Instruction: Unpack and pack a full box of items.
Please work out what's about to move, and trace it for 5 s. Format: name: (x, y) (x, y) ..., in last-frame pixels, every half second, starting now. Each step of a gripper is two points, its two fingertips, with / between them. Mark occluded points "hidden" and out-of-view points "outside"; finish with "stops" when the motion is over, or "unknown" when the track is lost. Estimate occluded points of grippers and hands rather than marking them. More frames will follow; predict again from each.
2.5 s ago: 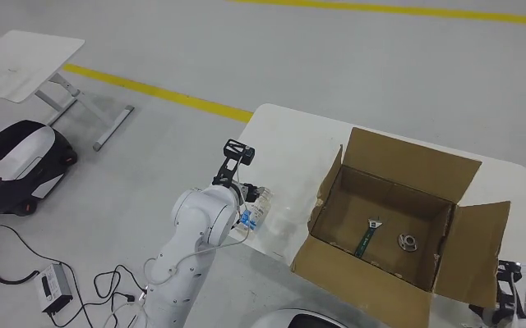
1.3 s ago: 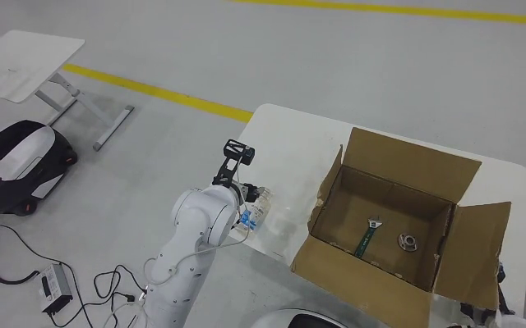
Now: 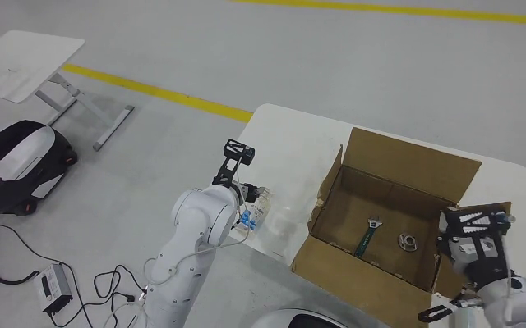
robot's right gripper: (439, 213)/(440, 213) (404, 226)/(404, 226) (402, 226)/(403, 226) (378, 225)/(379, 225) (363, 228)/(379, 228) (360, 232)/(380, 232) (357, 233)/(378, 235) (357, 235)/(381, 238) (354, 234)/(378, 237) (360, 233)/(369, 234) (365, 228)/(368, 229)

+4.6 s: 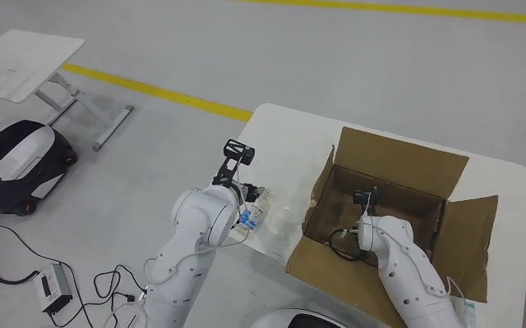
green-handled adjustable wrench: hidden hidden hidden hidden (415, 211) (454, 205) (484, 200) (514, 194) hidden hidden (520, 293)
robot's right gripper: (362, 232)/(366, 232) (367, 226)/(370, 226) (384, 213)/(387, 213) (390, 210)/(394, 209) (402, 201)/(406, 200) (444, 196)/(448, 196) (444, 196)/(449, 196) (514, 183)/(519, 183) outside outside (519, 291)/(524, 292)

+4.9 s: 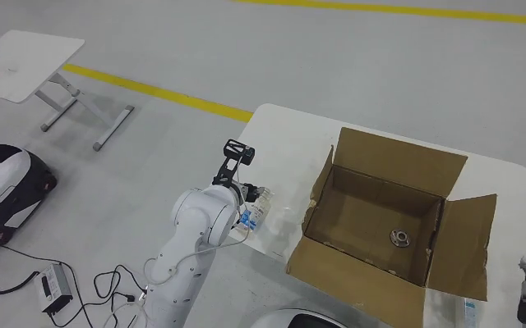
green-handled adjustable wrench: (524, 289) (498, 307) stops
clear plastic water bottle: (256, 211) (256, 211) (256, 211) (256, 211) (256, 211) (256, 211) (256, 211) (256, 211) (256, 211) (257, 211) (254, 192)
robot's left gripper: (221, 171)/(266, 191) (221, 171)/(266, 191) (221, 171)/(266, 191) (221, 171)/(266, 191) (221, 171)/(266, 191) (228, 177)/(271, 200) (240, 200)/(273, 229) (244, 204)/(277, 228) (240, 206)/(271, 228) (250, 211)/(262, 219) (241, 188)/(255, 195)
robot's right gripper: (524, 284)/outside (495, 302)/(500, 302) (483, 304)/(499, 305) (487, 280)/(516, 284) outside outside stops

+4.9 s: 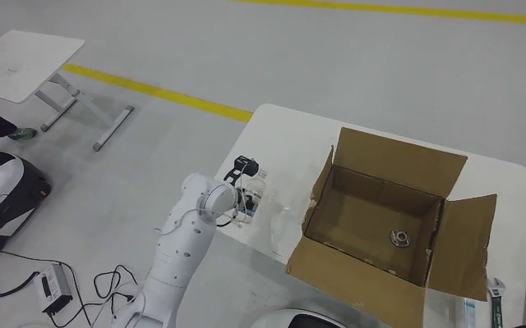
clear plastic water bottle: (251, 198) (266, 170) (285, 148) (324, 153) (354, 189) (359, 206) (360, 207) (359, 212) (357, 221) (362, 227) (366, 229)
robot's left gripper: (243, 196)/(256, 204) (247, 147)/(263, 156) (267, 149)/(283, 160) (301, 147)/(317, 163) (348, 186)/(362, 203) (349, 206)/(365, 219) (348, 206)/(365, 218) (348, 211)/(366, 220) (342, 219)/(368, 231) (330, 196)/(378, 223) (320, 178)/(366, 215)

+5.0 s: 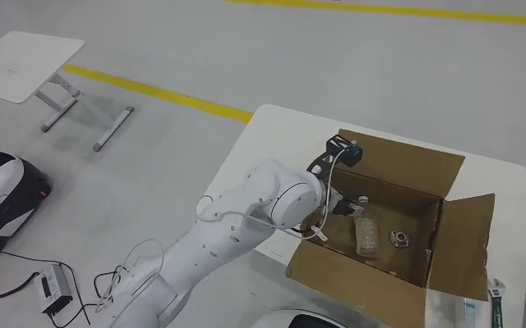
small white spray bottle: (467, 309) (467, 309) (467, 309) (467, 309) (467, 309) (465, 307) hidden hidden hidden (439, 225) (409, 217)
robot's left gripper: (320, 178)/(366, 215) (317, 178)/(364, 214) (317, 178)/(364, 214) (317, 178)/(364, 214) (317, 178)/(364, 214) (317, 178)/(364, 214) (317, 178)/(364, 214) (317, 178)/(364, 214) (313, 164)/(361, 200) (284, 150)/(335, 176) (284, 150)/(335, 176)
robot's right gripper: outside outside (481, 299)/(485, 299) (460, 302)/(497, 303) (448, 308)/(484, 310) (455, 305)/(470, 306) (504, 273)/(522, 275) outside (516, 244)/outside (423, 223)/(438, 220) (395, 217)/(409, 218)

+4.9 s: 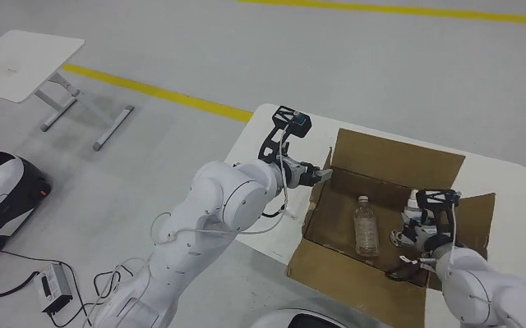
small white spray bottle: (412, 216) (397, 221) (383, 226) stops
robot's right gripper: (401, 216)/(416, 216) (387, 226)/(401, 226) (370, 220)/(418, 219) (462, 191)/(464, 191) outside outside (494, 308)/outside (484, 310)/(513, 316) (485, 310)/(510, 316) (495, 310)/(497, 310) (517, 267)/(519, 267)

